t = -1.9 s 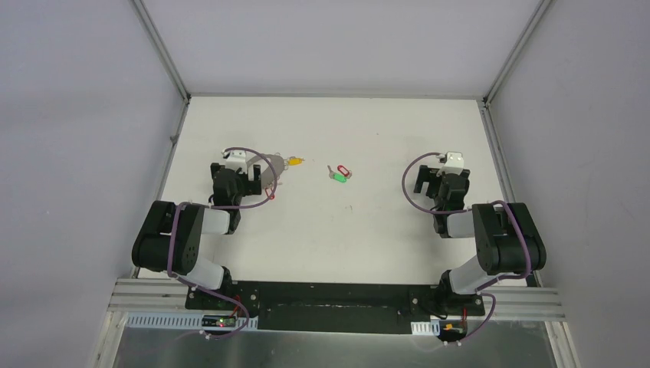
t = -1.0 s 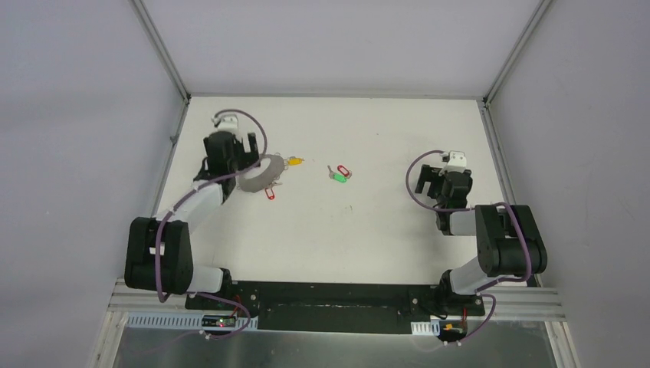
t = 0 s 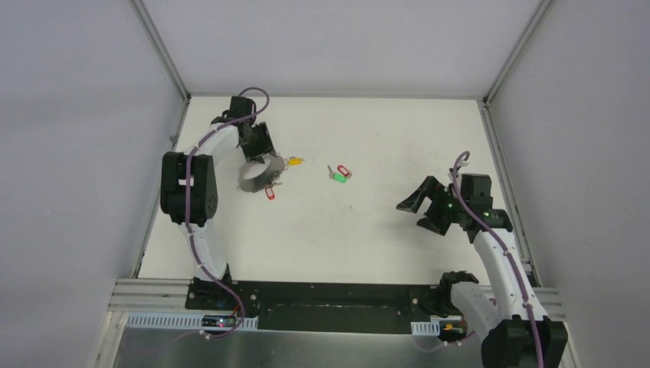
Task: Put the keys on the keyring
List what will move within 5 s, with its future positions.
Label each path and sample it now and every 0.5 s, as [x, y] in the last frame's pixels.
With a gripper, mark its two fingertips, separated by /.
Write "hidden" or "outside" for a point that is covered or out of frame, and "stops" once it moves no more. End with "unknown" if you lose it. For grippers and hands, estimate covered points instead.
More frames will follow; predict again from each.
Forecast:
metal keyring plate: [261, 173] [261, 173] [269, 185] [303, 233] [324, 251] [325, 251] [325, 251] [330, 247] [331, 246] [331, 244] [333, 228]
key with yellow tag: [295, 161] [295, 161] [298, 167] [334, 212] [355, 231] [355, 232] [357, 233] hidden hidden [362, 231] [365, 220]
key with red tag: [270, 191] [270, 191] [276, 203] [310, 255] [331, 276] [332, 277] [332, 277] [340, 273] [342, 271] [342, 269] [342, 254]
robot's left gripper: [266, 159]/[277, 154] [266, 164]/[278, 159] [273, 180]/[284, 174] [304, 225]/[316, 220] [330, 234]/[344, 232] [294, 229]/[308, 225] [287, 258]/[300, 254] [304, 258]/[315, 254] [300, 258]/[311, 254] stops
robot's right gripper: [398, 206]/[417, 222] [393, 214]/[411, 228] [392, 212]/[408, 225] [392, 204]/[408, 218] [391, 206]/[409, 220] [371, 226]/[390, 236] [344, 251]/[359, 256] [338, 230]/[349, 232] [360, 233]/[371, 234] [359, 237]/[365, 239] [353, 225]/[353, 225]

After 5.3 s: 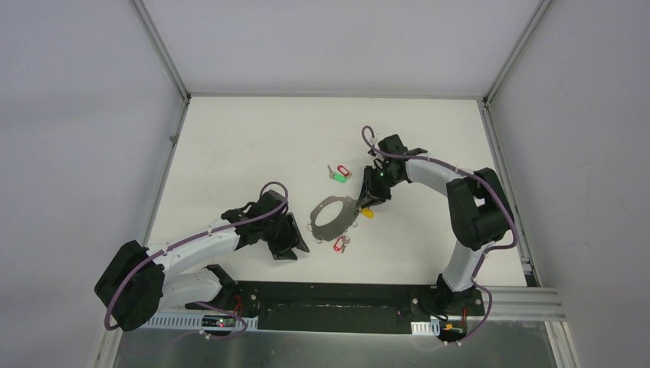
key with yellow tag: [367, 212] hidden [369, 209] [369, 210] [369, 210] [369, 210] [369, 210] [369, 209] [360, 210] [351, 218] [341, 236]
key with red tag: [341, 243] [341, 243] [341, 243] [341, 242] [340, 241] [338, 237] [337, 235] [336, 233] [339, 225] [339, 214] [329, 214]
robot's left gripper: [297, 256]/[308, 251] [299, 255]/[308, 251] [290, 241]/[298, 234] [286, 244]/[293, 237] [285, 245]/[293, 238] [285, 245]/[293, 238] [285, 244]/[293, 238] [285, 244]/[293, 238] [285, 237]/[293, 231] [282, 191]/[295, 191] [311, 187]/[317, 195]
robot's right gripper: [357, 205]/[361, 206] [351, 216]/[362, 218] [324, 235]/[330, 235] [319, 244]/[325, 243] [318, 240]/[324, 239] [316, 232]/[320, 231] [314, 227]/[319, 226] [316, 222]/[318, 222] [320, 220]/[320, 220] [333, 195]/[333, 195] [339, 207]/[339, 207]

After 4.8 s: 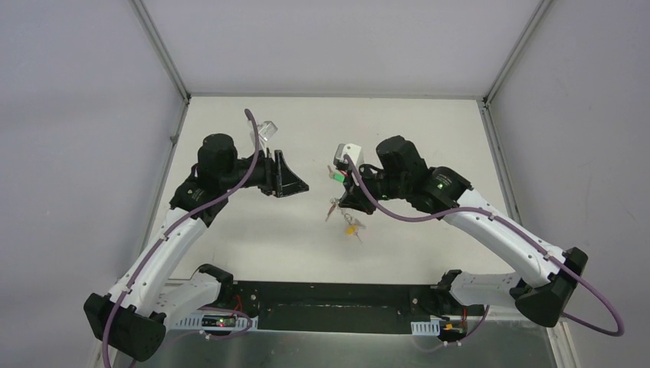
metal keyring plate: [346, 217] [335, 235] [332, 240] [330, 245] [337, 239] [336, 233] [331, 234] [327, 237] [337, 232] [347, 233] [341, 236]
key with yellow tag: [352, 231] [317, 246] [315, 252] [318, 259] [334, 248] [337, 242] [332, 244] [321, 247] [343, 241] [349, 245] [340, 246]
key with red tag: [331, 210] [324, 221] hidden [324, 229] [327, 223] [327, 219] [327, 218] [323, 218] [327, 215] [329, 218] [332, 219]
robot's left gripper: [300, 180]/[309, 185] [327, 201]/[329, 209] [334, 208]/[334, 214] [336, 216]/[336, 216] [331, 210]/[331, 210] [329, 206]/[329, 206] [327, 205]/[327, 205] [325, 205]/[325, 205] [325, 201]/[325, 205] [321, 195]/[324, 211] [335, 210]/[336, 220]
robot's right gripper: [340, 203]/[340, 202] [340, 215]/[340, 215] [337, 215]/[337, 215] [337, 218]/[337, 218] [332, 222]/[335, 202] [348, 193]/[354, 174] [347, 203]/[345, 189] [331, 208]/[330, 199] [328, 202]/[328, 202] [336, 208]/[336, 208] [345, 215]/[345, 215]

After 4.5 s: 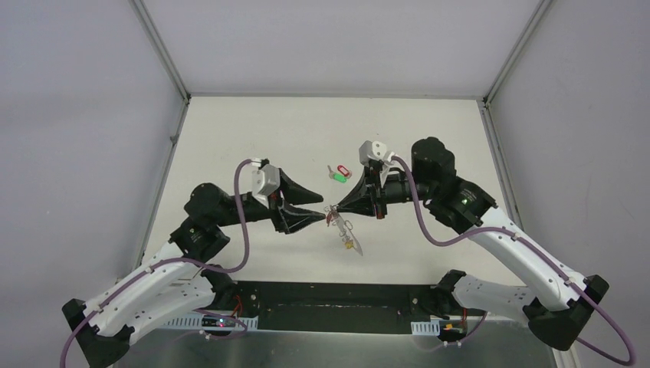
metal keyring plate: [347, 233] [340, 236] [333, 240] [331, 235] [337, 227] [335, 233] [329, 243] [331, 233] [334, 225] [330, 223] [322, 226]
key with yellow tag: [349, 245] [340, 246] [330, 247] [339, 247] [347, 234] [338, 253] [324, 284] [328, 237] [336, 224] [333, 225] [322, 239]
key with red tag: [329, 219] [332, 219] [335, 220] [347, 224] [345, 209] [337, 214] [328, 227] [331, 219] [330, 213] [318, 214] [302, 221]
robot's left gripper: [323, 196]/[326, 211] [336, 211]/[337, 220] [329, 209]/[331, 218] [325, 209]/[326, 219] [331, 206]/[332, 215] [336, 207]/[336, 211] [332, 199]/[333, 202] [334, 202]/[334, 203] [332, 202]/[332, 202] [324, 205]/[324, 205] [314, 199]/[314, 199]
robot's right gripper: [337, 207]/[337, 207] [345, 215]/[345, 215] [341, 218]/[341, 218] [336, 210]/[336, 210] [335, 209]/[335, 209] [335, 207]/[335, 207] [335, 208]/[335, 208] [334, 208]/[334, 208] [337, 223]/[336, 199] [333, 217]/[334, 195] [323, 218]/[325, 199]

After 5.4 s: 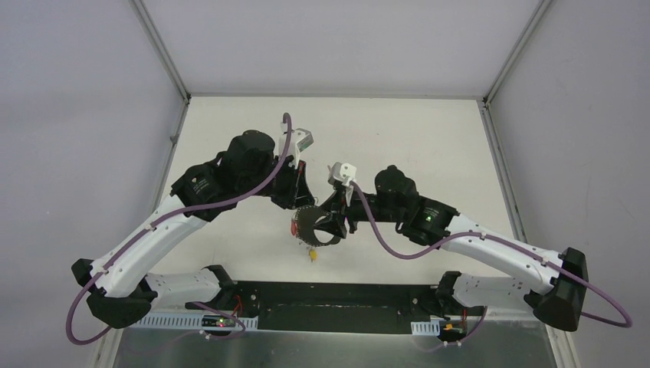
metal keyring plate: [317, 226] [317, 225] [320, 221] [320, 219] [322, 217] [327, 216] [331, 215] [330, 215] [327, 217] [323, 220] [321, 226]
key with yellow tag: [313, 255] [317, 243] [328, 245] [325, 242] [322, 243] [326, 241] [331, 240] [330, 236] [329, 240] [325, 241] [317, 241]
key with red tag: [295, 228] [297, 225] [298, 220] [298, 216] [300, 215] [305, 214] [310, 214] [308, 214] [307, 217] [304, 223] [298, 229]
robot's right gripper: [313, 225]/[317, 210] [316, 216]/[317, 215] [318, 213]/[318, 213] [319, 211]/[319, 210] [318, 209]/[319, 209] [325, 212]/[325, 212] [329, 208]/[329, 208] [328, 209]/[328, 208] [330, 211]/[330, 210] [317, 228]/[326, 199] [335, 200]/[336, 186]

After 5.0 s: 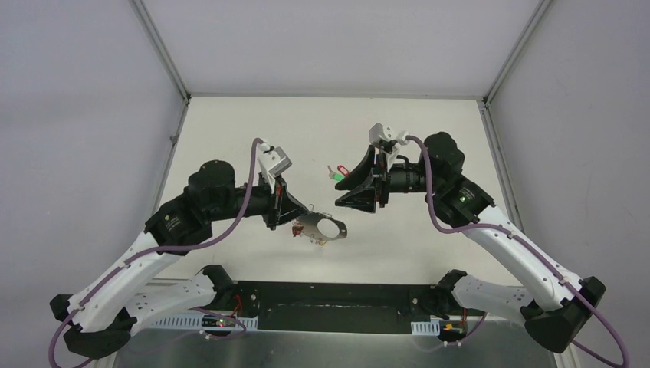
metal keyring plate: [321, 227] [321, 232] [319, 234] [329, 227] [325, 231] [324, 227] [327, 220] [336, 205] [338, 202] [338, 201] [332, 203]
key with yellow tag: [317, 241] [317, 240] [311, 245] [333, 233] [318, 248] [313, 243] [324, 235] [344, 215] [345, 216] [344, 219] [339, 220]
key with red tag: [298, 230] [315, 217] [314, 216] [318, 212] [305, 220] [302, 220] [312, 210] hidden hidden [360, 204] hidden
robot's left gripper: [309, 208]/[309, 208] [316, 205]/[316, 205] [318, 202]/[318, 202] [318, 203]/[318, 203] [319, 205]/[319, 205] [319, 204]/[319, 204] [299, 179]/[317, 200] [299, 189]/[323, 196] [317, 197]/[335, 204] [315, 188]/[328, 209] [327, 200]/[330, 205]
robot's right gripper: [335, 201]/[335, 188] [326, 200]/[325, 195] [324, 209]/[322, 204] [323, 209]/[321, 201] [322, 205]/[321, 198] [321, 203]/[321, 203] [322, 195]/[322, 195] [338, 182]/[339, 182] stops

